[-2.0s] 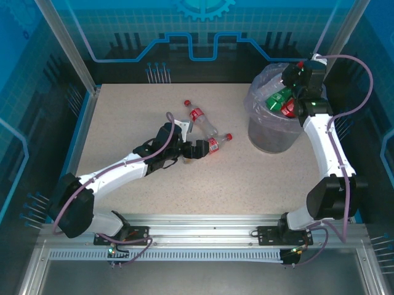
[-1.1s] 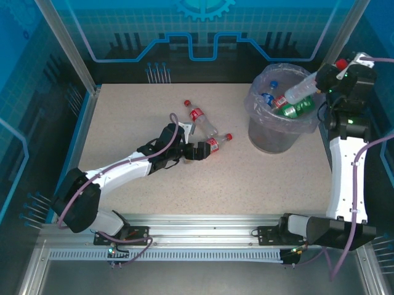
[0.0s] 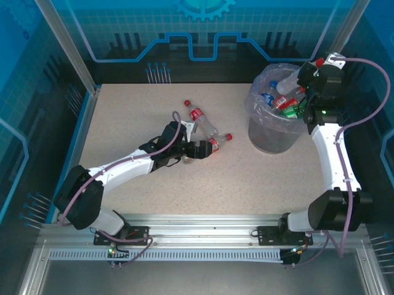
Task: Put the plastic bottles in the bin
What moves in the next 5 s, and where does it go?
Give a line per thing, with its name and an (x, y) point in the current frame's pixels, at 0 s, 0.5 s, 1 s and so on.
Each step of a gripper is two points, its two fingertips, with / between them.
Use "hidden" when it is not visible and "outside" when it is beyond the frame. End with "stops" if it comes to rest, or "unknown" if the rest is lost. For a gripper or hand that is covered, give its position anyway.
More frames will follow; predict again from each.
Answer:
clear bottle with red cap and pale label: (298, 77) (296, 79) (295, 84) (298, 88) stops
clear cola bottle with red label: (207, 147) (207, 147) (207, 147) (207, 147) (207, 147) (207, 147) (208, 148) (208, 141) (208, 127) (207, 112) (208, 111)
robot's left gripper: (192, 140)/(211, 144) (191, 139)/(210, 145) (191, 140)/(210, 146) (191, 140)/(210, 146) (189, 139)/(208, 145) (190, 142)/(206, 153) (194, 149)/(203, 157) (194, 143)/(202, 150) (189, 124)/(199, 129) (196, 122)/(205, 126) (199, 122)/(207, 126)
robot's right gripper: (312, 63)/(321, 67) (307, 66)/(316, 70) (297, 74)/(314, 82) (319, 56)/(333, 62) (323, 79)/(337, 88) (313, 78)/(332, 89) (304, 91)/(321, 102) (294, 90)/(311, 99) (233, 88)/(249, 92) (208, 92)/(219, 96) (206, 94)/(216, 99)

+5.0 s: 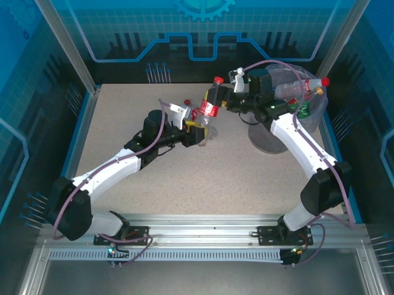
clear cola bottle with red label: (208, 111) (211, 103) (251, 90) (292, 78) (298, 76) (296, 77) (296, 84) (296, 87) stops
robot's left gripper: (199, 122)/(207, 126) (194, 119)/(210, 126) (173, 119)/(191, 115) (171, 128)/(187, 119) (168, 131)/(185, 123) (172, 127)/(191, 121) (183, 120)/(203, 119) (184, 123)/(204, 125) (187, 125)/(206, 125) (186, 121)/(206, 116) (190, 118)/(208, 111)
robot's right gripper: (206, 94)/(217, 98) (208, 88)/(217, 92) (280, 47)/(293, 52) (300, 59)/(312, 68) (298, 62)/(307, 71) (296, 60)/(307, 72) (308, 55)/(325, 71) (307, 60)/(326, 74) (297, 65)/(316, 77) (292, 74)/(311, 85) (292, 76)/(312, 87)

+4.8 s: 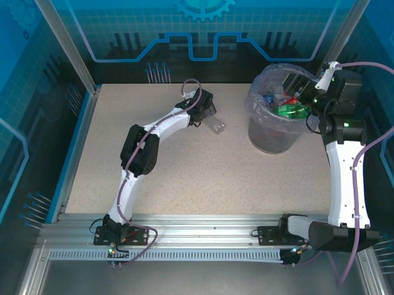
clear cola bottle with red label: (206, 116) (203, 120) (199, 124) (192, 129) (187, 129) (188, 121) (194, 118) (201, 117) (205, 115) (208, 105) (253, 88)
robot's left gripper: (191, 113)/(209, 106) (185, 123)/(204, 117) (181, 127)/(200, 118) (188, 132)/(206, 123) (183, 139)/(194, 134) (179, 121)/(188, 121) (190, 129)/(196, 132) (199, 128)/(204, 132) (200, 121)/(207, 126) (196, 116)/(210, 126) (197, 103)/(210, 107)
robot's right gripper: (291, 76)/(310, 87) (292, 78)/(311, 89) (287, 81)/(306, 91) (286, 81)/(305, 91) (282, 84)/(301, 93) (241, 87)/(261, 91) (202, 97)/(219, 102) (204, 96)/(218, 102) (202, 102)/(214, 107) (205, 97)/(215, 101) (253, 55)/(267, 59)

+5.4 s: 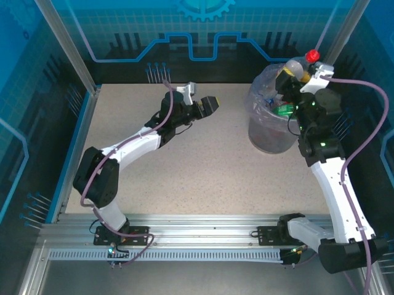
clear bottle with red cap and pale label: (299, 87) (299, 87) (301, 86) (301, 85) (301, 85) (301, 85) (295, 78) (291, 73) stops
clear cola bottle with red label: hidden hidden hidden (292, 90) (291, 92) (291, 92) (286, 84) (283, 79) stops
clear cola bottle with red label: (292, 74) (291, 84) (295, 87) (292, 98) (292, 109) (291, 109) (287, 100) (284, 94) (283, 94) (283, 94) (283, 90)
green plastic bottle: (294, 110) (294, 110) (295, 109) hidden (295, 111) (295, 111) (294, 103) (294, 97) stops
grey bin with plastic liner: (282, 108) (282, 108) (284, 108) (284, 108) (284, 108) (284, 108) (281, 100) (278, 95) stops
red-labelled bottle with yellow cap: (294, 101) hidden hidden (296, 100) (296, 100) (296, 100) (292, 92) (289, 87) stops
robot's left gripper: (208, 102)/(219, 98) (230, 95)/(241, 88) (250, 93)/(262, 90) (251, 95)/(262, 92) (251, 94)/(262, 91) (250, 96)/(261, 93) (250, 96)/(261, 93) (250, 96)/(259, 95) stops
robot's right gripper: (288, 67)/(304, 72) (286, 80)/(302, 84) (290, 84)/(306, 89) (283, 93)/(300, 98) (309, 80)/(330, 88) (305, 99)/(321, 108) (295, 80)/(308, 88) (295, 64)/(307, 69) (296, 67)/(311, 73) (296, 89)/(313, 96) (292, 88)/(302, 92)

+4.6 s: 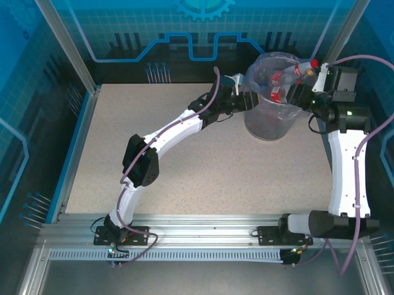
clear cola bottle with red label: (283, 79) (285, 76) (287, 73) (290, 71) (292, 73) (287, 76) (285, 79) stops
clear cola bottle with red label: (283, 94) (283, 89) (282, 83) (282, 80) (281, 83) (274, 88) (270, 90) stops
robot's left gripper: (250, 97)/(258, 95) (249, 97)/(258, 95) (248, 97)/(257, 95) (248, 97)/(256, 95) (247, 97)/(256, 95) (247, 97)/(256, 95) (240, 100)/(253, 98) (165, 99)/(187, 99) (118, 144)/(142, 142) (121, 139)/(143, 137) (121, 137)/(143, 135)
robot's right gripper: (294, 90)/(310, 96) (292, 87)/(302, 91) (294, 73)/(302, 74) (289, 78)/(296, 80) (288, 89)/(295, 92) (279, 90)/(293, 95) (297, 90)/(318, 95) (266, 141)/(291, 138) (266, 152)/(290, 151) (262, 150)/(285, 149) (260, 142)/(282, 141)

